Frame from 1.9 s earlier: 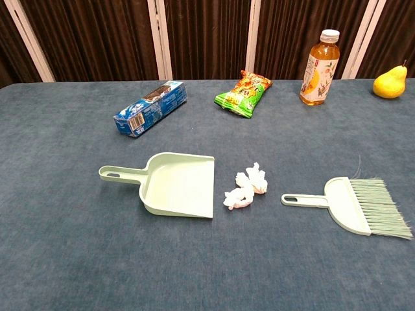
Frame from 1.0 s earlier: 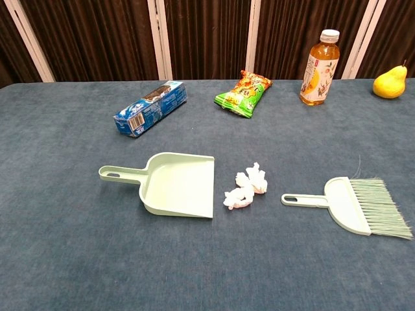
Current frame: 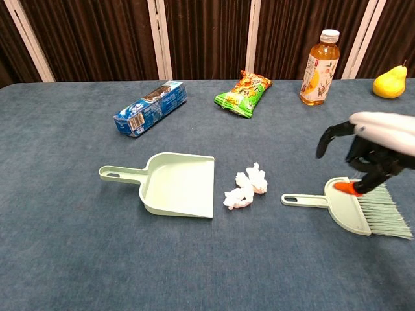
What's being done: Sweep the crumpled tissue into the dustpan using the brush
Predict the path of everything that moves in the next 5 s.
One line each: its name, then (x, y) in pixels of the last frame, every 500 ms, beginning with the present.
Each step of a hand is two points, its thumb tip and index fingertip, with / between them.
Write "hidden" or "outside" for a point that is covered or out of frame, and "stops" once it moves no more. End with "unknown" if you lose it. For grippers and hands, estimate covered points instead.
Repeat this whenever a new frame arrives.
pale green hand brush: (355, 206) (355, 206) (355, 206) (355, 206) (359, 208) (344, 204) (321, 177) (313, 155) (316, 149) (324, 149) (324, 148)
left robot hand: outside outside outside outside outside outside outside (0, 159)/(4, 99) (53, 168)/(95, 113) (114, 179)/(129, 161) (111, 181)/(124, 165)
right robot hand: (335, 186)/(319, 156) (314, 202)/(304, 180) (307, 209)/(302, 189) (308, 207)/(305, 192) (313, 209)/(311, 196) (303, 196)/(302, 183) (300, 154)/(299, 141) (309, 127)/(306, 118) (317, 121)/(314, 113) (326, 122)/(322, 115) (327, 121)/(324, 113)

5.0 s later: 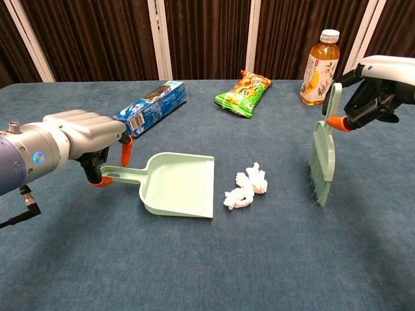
pale green hand brush: (324, 148) (320, 146) (322, 148) (311, 151) (297, 158) (278, 172) (246, 159) (279, 140) (280, 164) (256, 179) (219, 174)
pale green dustpan: (171, 184) (171, 184) (171, 185) (172, 189) (179, 193) (194, 197) (200, 198) (191, 198) (191, 200) (195, 202) (196, 203)
crumpled white tissue: (253, 179) (253, 179) (253, 179) (253, 179) (253, 179) (253, 181) (228, 176) (211, 178) (210, 179) (213, 181) (213, 182)
crumpled white tissue: (239, 198) (239, 198) (239, 198) (239, 198) (239, 198) (241, 199) (232, 207) (222, 213) (222, 214) (226, 214) (191, 219)
left robot hand: (111, 181)/(124, 165) (106, 179)/(119, 163) (118, 188)/(130, 172) (120, 189)/(130, 173) (128, 191)/(136, 175) (142, 196)/(150, 180) (148, 199)/(156, 183) (140, 195)/(148, 179) (140, 198)/(148, 182) (143, 201)/(151, 185) (144, 202)/(152, 186)
right robot hand: (327, 121)/(324, 113) (325, 117)/(322, 110) (327, 121)/(324, 113) (316, 123)/(312, 115) (302, 129)/(298, 121) (275, 140)/(271, 132) (249, 119)/(246, 113) (281, 106)/(278, 99) (279, 129)/(277, 122) (250, 143)/(248, 136) (224, 127)/(228, 121)

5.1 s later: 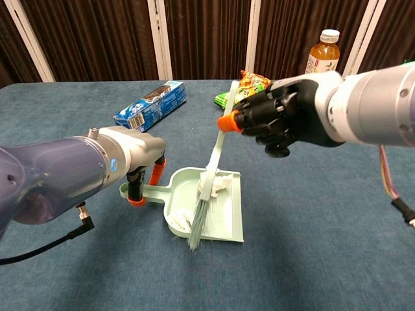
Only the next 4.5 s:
pale green hand brush: (211, 172) (245, 169) (248, 172) (226, 169) (227, 149) (261, 136) (305, 130) (366, 127) (341, 147) (317, 168)
crumpled white tissue: (213, 182) (210, 179) (211, 181) (207, 183) (196, 183) stops
crumpled white tissue: (182, 220) (180, 217) (185, 219) (192, 222) (190, 219) stops
left robot hand: (144, 202)/(152, 186) (140, 198)/(148, 183) (143, 200)/(151, 185) (150, 203)/(157, 187) (148, 200)/(158, 180) (140, 189)/(157, 150) (102, 159)/(123, 113) (25, 139)/(53, 82) (0, 143)/(18, 83) outside
right robot hand: (219, 122)/(224, 117) (249, 129)/(250, 124) (247, 135)/(246, 130) (224, 126)/(225, 122) (226, 102)/(230, 100) (261, 93)/(260, 91) (308, 94)/(305, 90) (369, 100)/(366, 93) (356, 141)/(338, 102) (372, 148)/(351, 85)

